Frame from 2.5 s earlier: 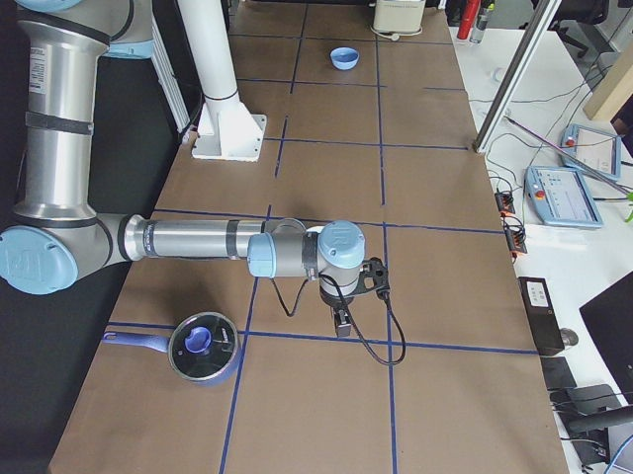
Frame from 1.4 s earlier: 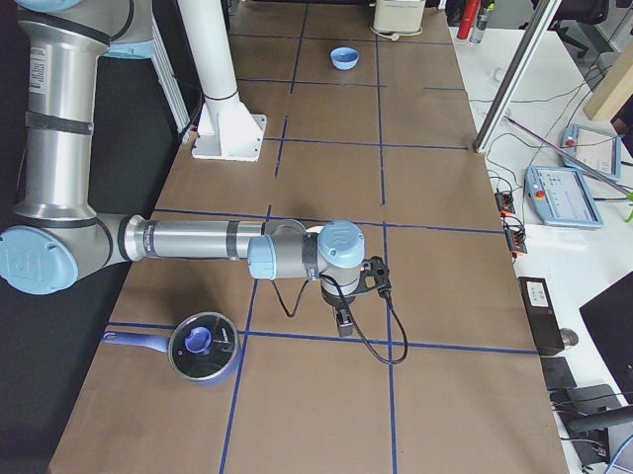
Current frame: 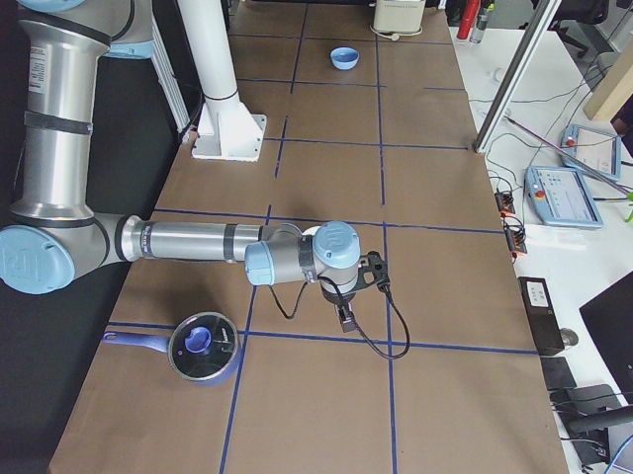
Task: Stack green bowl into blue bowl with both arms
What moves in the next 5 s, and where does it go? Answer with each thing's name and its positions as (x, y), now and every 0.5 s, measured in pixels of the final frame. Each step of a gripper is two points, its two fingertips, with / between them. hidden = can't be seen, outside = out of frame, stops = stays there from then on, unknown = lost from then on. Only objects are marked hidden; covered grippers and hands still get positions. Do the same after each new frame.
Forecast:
blue bowl: (344, 58) (344, 58) (345, 60) (349, 67) (353, 75) (349, 94) (344, 113) (340, 132) stops
robot's left gripper: outside (341, 12)/(340, 19) (343, 32)/(342, 39) (346, 48)/(344, 54) (353, 69)/(353, 69) (354, 94)/(354, 94) (343, 118)/(343, 118) (342, 122)/(342, 123) (341, 103)/(343, 104) (336, 88)/(340, 90) (336, 88)/(339, 89)
robot's right gripper: (335, 291)/(346, 324) (334, 290)/(345, 322) (334, 290)/(345, 322) (334, 289)/(344, 321) (333, 289)/(344, 321) (334, 289)/(345, 320) (334, 289)/(345, 320) (334, 288)/(345, 319) (334, 275)/(345, 306) (341, 239)/(343, 268) (329, 236)/(329, 263)

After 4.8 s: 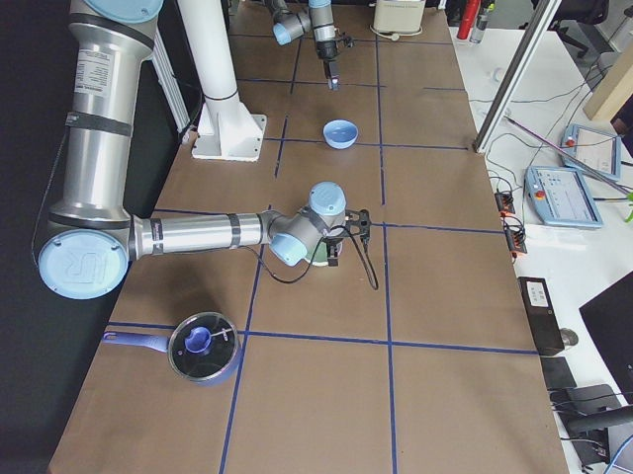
green bowl: (320, 246) (320, 244) (320, 242) (330, 203) (344, 146) (352, 112) (349, 115) hidden hidden hidden hidden
robot's left gripper: (336, 88)/(339, 89) (336, 88)/(339, 89) (335, 88)/(339, 89) (335, 88)/(339, 89) (336, 84)/(340, 85) (336, 73)/(340, 74) (336, 72)/(340, 72) (336, 72)/(341, 73) (338, 70)/(343, 70) (346, 45)/(349, 47) (361, 11)/(359, 15)
robot's right gripper: (335, 234)/(335, 261) (326, 241)/(326, 267) (326, 249)/(324, 265) (335, 220)/(334, 222) (347, 150)/(347, 151) (343, 129)/(342, 130) (340, 136)/(340, 136) (342, 129)/(337, 144) (351, 140)/(341, 162) (352, 201)/(347, 228) (349, 284)/(353, 315)

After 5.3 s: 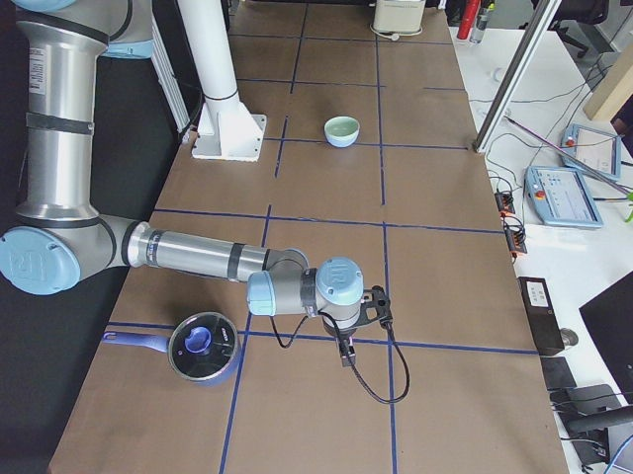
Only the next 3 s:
robot's right gripper: (338, 321)/(346, 356) (336, 312)/(344, 348) (334, 304)/(340, 339) stops

